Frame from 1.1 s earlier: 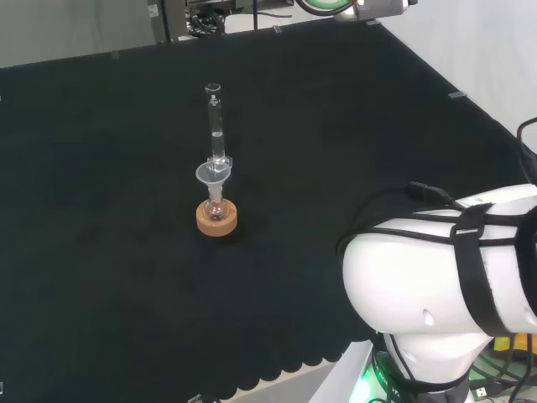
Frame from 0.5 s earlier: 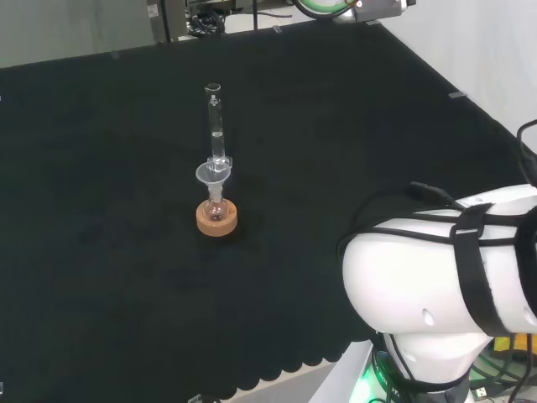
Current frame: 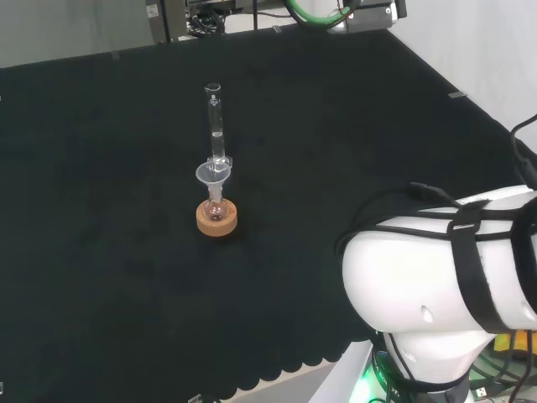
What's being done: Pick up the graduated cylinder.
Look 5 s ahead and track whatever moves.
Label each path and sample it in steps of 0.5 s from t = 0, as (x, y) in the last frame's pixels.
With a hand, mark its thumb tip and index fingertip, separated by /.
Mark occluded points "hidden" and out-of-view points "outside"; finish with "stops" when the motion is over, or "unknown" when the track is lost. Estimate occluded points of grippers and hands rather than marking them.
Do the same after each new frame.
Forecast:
five-fingered robot hand: outside outside (262, 18)/(283, 3) (251, 60)/(270, 22) (241, 76)/(258, 40) (238, 94)/(250, 60) (237, 112)/(244, 77) (234, 124)/(239, 89) (231, 131)/(232, 97) (227, 133)/(225, 100) (223, 134)/(219, 104)

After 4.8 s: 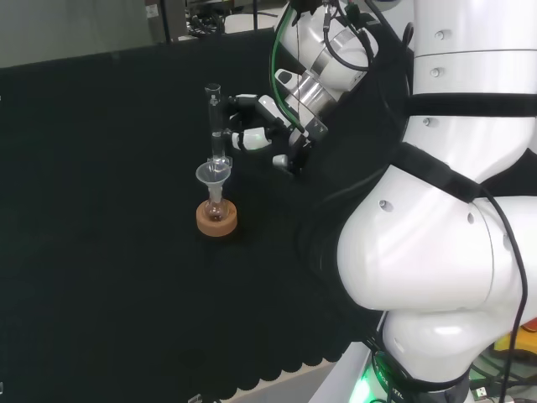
glass graduated cylinder: (216, 127) (216, 127) (216, 127) (216, 127) (216, 127) (216, 127) (216, 127) (216, 127) (221, 126) (223, 121) (230, 116)
five-fingered robot hand: (225, 133)/(221, 103) (219, 136)/(216, 105) (214, 138)/(211, 106) (209, 139)/(207, 108) (207, 138)/(205, 108) (208, 137)/(206, 109) (209, 135)/(205, 111) (209, 133)/(205, 113) (208, 131)/(208, 117) (209, 125)/(209, 114) (216, 120)/(214, 107)

